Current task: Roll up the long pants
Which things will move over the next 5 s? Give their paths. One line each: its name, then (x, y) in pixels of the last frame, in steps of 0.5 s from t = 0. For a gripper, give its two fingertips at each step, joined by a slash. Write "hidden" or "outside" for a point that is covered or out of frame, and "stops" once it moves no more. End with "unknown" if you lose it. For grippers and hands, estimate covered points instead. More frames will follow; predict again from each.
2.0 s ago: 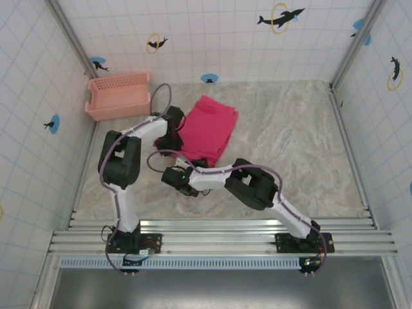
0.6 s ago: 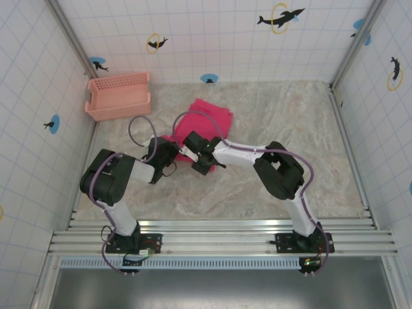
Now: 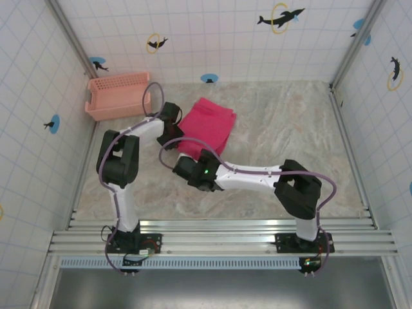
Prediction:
magenta long pants: (203, 131) (200, 132) (198, 133) (198, 132) (208, 127) (208, 127) (208, 127) (210, 127) (212, 131) (214, 134) (215, 135)
robot's left gripper: (174, 146)/(177, 143) (170, 148)/(174, 147) (168, 152)/(171, 150) (149, 146)/(166, 134) (163, 149)/(172, 134) (174, 143)/(178, 129) (181, 141)/(186, 127) (189, 135)/(189, 133) (187, 135)/(189, 132) (187, 137)/(190, 134) (188, 137)/(192, 135)
robot's right gripper: (199, 174)/(209, 153) (206, 167)/(210, 149) (207, 159)/(208, 156) (211, 159)/(213, 155) (216, 159)/(219, 155) (216, 159)/(219, 155) (214, 159)/(217, 156) (214, 159)/(217, 156) (210, 173)/(222, 154) (201, 168)/(210, 149) (208, 163)/(215, 147)

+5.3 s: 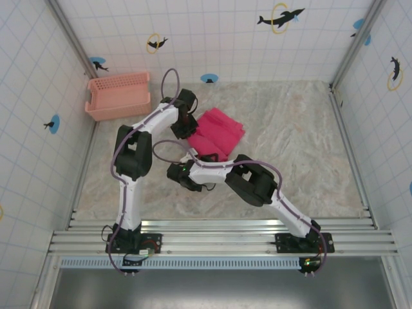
magenta long pants: (216, 135) (213, 133) (210, 130) (208, 130) (207, 130) (208, 133) (208, 137) (208, 141) (210, 141) (211, 138) (206, 136)
robot's left gripper: (188, 138)/(192, 135) (169, 147)/(184, 135) (174, 147)/(184, 135) (187, 138)/(193, 127) (198, 127)/(199, 125) (198, 133)/(201, 130) (191, 137)/(195, 135) (190, 141)/(194, 139) (192, 141)/(195, 138) (193, 141)/(196, 138) (187, 145)/(201, 134)
robot's right gripper: (216, 158)/(217, 155) (215, 158)/(218, 154) (214, 153)/(218, 149) (212, 153)/(216, 150) (207, 154)/(211, 151) (207, 171)/(220, 153) (205, 166)/(215, 148) (200, 172)/(209, 154) (198, 170)/(207, 152) (210, 159)/(215, 147) (214, 154)/(216, 150)

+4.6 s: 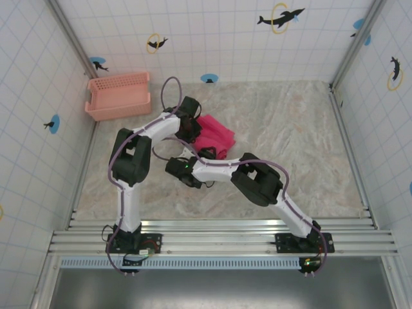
magenta long pants: (211, 138) (205, 135) (201, 135) (202, 135) (205, 134) (206, 134) (209, 134) stops
robot's left gripper: (193, 140)/(197, 137) (184, 145)/(199, 133) (177, 137)/(187, 124) (178, 119)/(185, 108) (184, 137)/(191, 127) (194, 143)/(203, 133) (199, 134)/(207, 124) (206, 131)/(208, 128) (206, 131)/(210, 128) (204, 136)/(209, 133) (203, 134)/(208, 132)
robot's right gripper: (211, 157)/(215, 148) (214, 154)/(217, 149) (211, 153)/(215, 148) (212, 153)/(217, 148) (216, 151)/(221, 147) (216, 151)/(221, 147) (217, 152)/(221, 148) (221, 165)/(236, 150) (215, 160)/(229, 142) (214, 155)/(226, 138) (216, 149)/(225, 135)

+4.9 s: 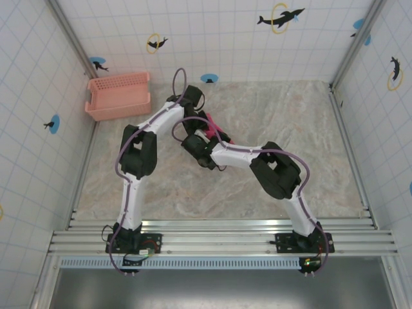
magenta long pants: (211, 133) (209, 132) (227, 130) (236, 134) (243, 138) (253, 132) (250, 115) (211, 105) (186, 108) (195, 118) (196, 130)
pink plastic basket: (119, 97) (119, 97) (119, 97) (119, 96) (130, 100) (161, 113) (184, 120) (184, 120) (184, 119) (194, 122) (196, 132)
robot's left gripper: (204, 135)/(208, 132) (201, 132)/(206, 129) (142, 113)/(152, 102) (130, 84)/(141, 74) (144, 110)/(156, 104) (184, 126)/(197, 124) (184, 93)/(197, 89) (154, 118)/(167, 112) (151, 137)/(164, 131) (152, 146)/(165, 140) (162, 147)/(175, 141)
robot's right gripper: (215, 151)/(226, 135) (215, 147)/(219, 141) (233, 144)/(239, 138) (245, 148)/(252, 142) (250, 150)/(257, 145) (258, 149)/(265, 143) (267, 133)/(275, 128) (219, 118)/(224, 111) (195, 115)/(198, 108) (207, 128)/(210, 121) (204, 143)/(210, 132)

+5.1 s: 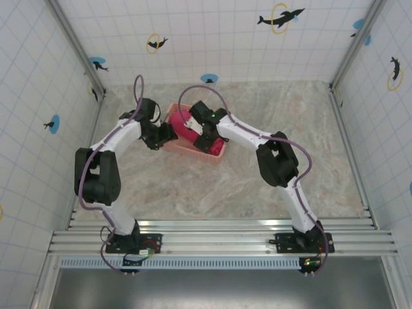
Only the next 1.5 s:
robot's left gripper: (164, 144)/(177, 138) (159, 127)/(174, 122) (116, 128)/(140, 128) (130, 140)/(151, 143)
robot's right gripper: (202, 147)/(213, 130) (205, 132)/(220, 115) (270, 112)/(295, 106) (288, 142)/(311, 140)

